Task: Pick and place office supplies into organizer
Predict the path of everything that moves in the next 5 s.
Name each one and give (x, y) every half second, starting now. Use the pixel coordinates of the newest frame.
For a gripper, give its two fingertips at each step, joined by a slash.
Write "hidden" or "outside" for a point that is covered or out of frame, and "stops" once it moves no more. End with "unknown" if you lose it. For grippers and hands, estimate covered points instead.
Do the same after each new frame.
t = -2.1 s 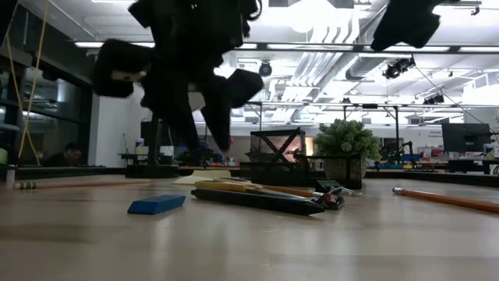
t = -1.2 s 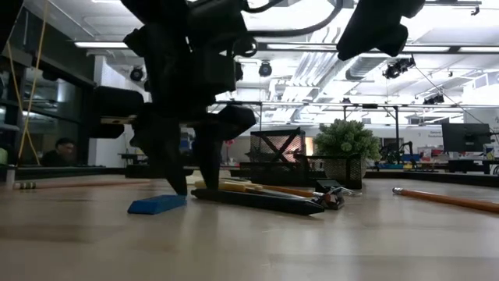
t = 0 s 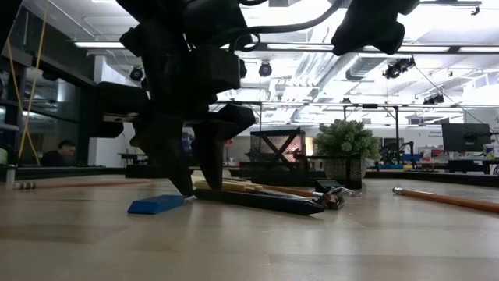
black pen: (258, 201) (270, 201) (284, 203) (287, 204) (286, 205) (286, 207) (286, 207) (286, 207) (286, 207) (284, 207) (278, 208)
robot's left gripper: (221, 193)/(198, 199) (209, 202)/(206, 202) (218, 200)/(217, 200) (219, 193)/(219, 193) (217, 188)/(217, 188) (240, 162)/(240, 162) (250, 173)/(250, 173) (249, 184)/(244, 185) (257, 185)/(245, 185) (253, 183)/(239, 181) (246, 201)/(230, 200)

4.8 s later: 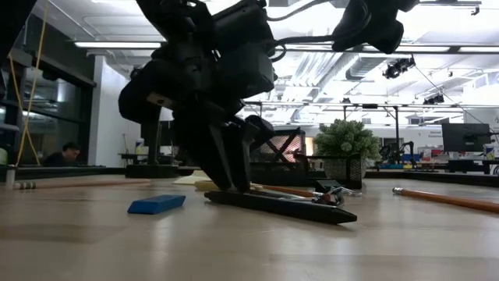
black pen: (281, 207) (273, 210) (269, 210) (269, 210) (269, 210) (274, 211) (290, 204) (287, 205) (283, 206) stops
robot's left gripper: (248, 194)/(233, 193) (244, 201)/(227, 199) (242, 199)/(225, 197) (248, 178)/(227, 175) (237, 195)/(214, 196) (232, 207)/(209, 208) (225, 207)/(223, 207) (223, 208)/(221, 208) (225, 201)/(224, 201) (223, 178)/(223, 178) (241, 169)/(239, 169)

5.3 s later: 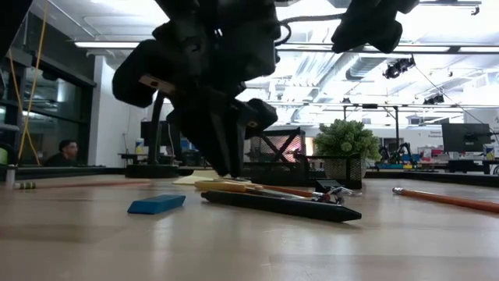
black pen: (281, 206) (276, 205) (274, 203) (271, 201) (267, 145) (268, 104) (257, 115) (259, 133) (267, 131) (274, 131) (275, 140)
robot's left gripper: (240, 178)/(231, 177) (235, 205)/(222, 205) (229, 207)/(227, 207) (221, 196)/(220, 196) (232, 137)/(232, 137) (249, 86)/(249, 86) (237, 102)/(237, 102) (237, 114)/(237, 114) (248, 105)/(248, 105) (256, 105)/(256, 105) (265, 108)/(259, 111)
robot's right gripper: (334, 43)/(334, 51) (334, 42)/(334, 50) (333, 43)/(333, 51) (334, 43)/(334, 51) (346, 16)/(347, 24) (349, 11)/(349, 19) (347, 8)/(347, 17) stops

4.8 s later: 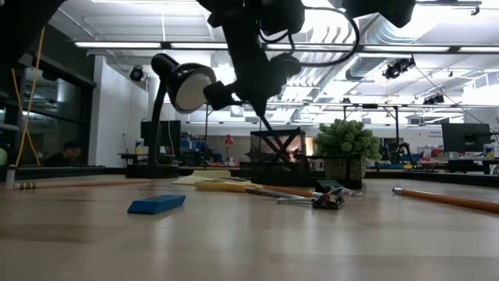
black pen: (274, 137) (275, 146) stops
robot's left gripper: (260, 112)/(259, 112) (264, 104)/(254, 110) (245, 85)/(239, 91) (205, 87)/(202, 88) (109, 109)/(106, 110) (67, 130)/(63, 131) (18, 170)/(12, 171) (12, 171)/(10, 170) (42, 166)/(47, 166) (27, 185)/(33, 187) (20, 189)/(26, 193)
robot's right gripper: (344, 8)/(345, 16) (345, 9)/(345, 17) (368, 23)/(368, 29) (369, 19)/(369, 25) (365, 21)/(364, 29) (325, 12)/(328, 21) (296, 29)/(300, 37) (279, 38)/(283, 48) (275, 31)/(279, 41) stops

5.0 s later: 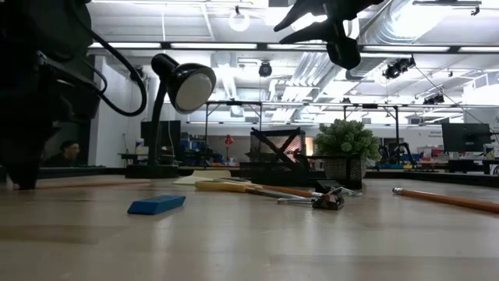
pink pencil: (82, 184) (82, 184) (89, 183) (95, 184) (101, 184) stops
robot's left gripper: (20, 189)/(26, 193) (20, 191)/(22, 192) (23, 190)/(23, 190) (34, 187)/(34, 187) (60, 158)/(60, 158) (16, 174)/(15, 175) (8, 176)/(3, 178) (27, 174)/(25, 176) (39, 184)/(38, 187) (31, 191)/(29, 195) (38, 192)/(36, 195)
robot's right gripper: (274, 31)/(278, 42) (274, 31)/(278, 42) (274, 30)/(278, 41) (274, 31)/(278, 41) (267, 24)/(271, 34) stops

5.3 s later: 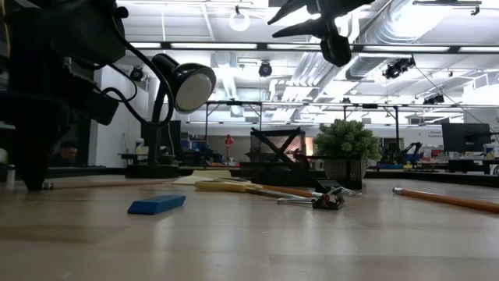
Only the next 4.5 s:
pink pencil: (102, 184) (107, 183) (129, 156) hidden hidden hidden hidden hidden hidden hidden
yellow sticky notes: (203, 178) (214, 178) stops
robot's left gripper: (42, 193)/(41, 194) (46, 195)/(45, 195) (82, 168)/(82, 169) (123, 109)/(123, 109) (163, 49)/(163, 49) outside outside outside outside outside
robot's right gripper: (267, 24)/(271, 35) (267, 23)/(271, 34) (264, 17)/(268, 28) outside outside outside outside outside outside outside

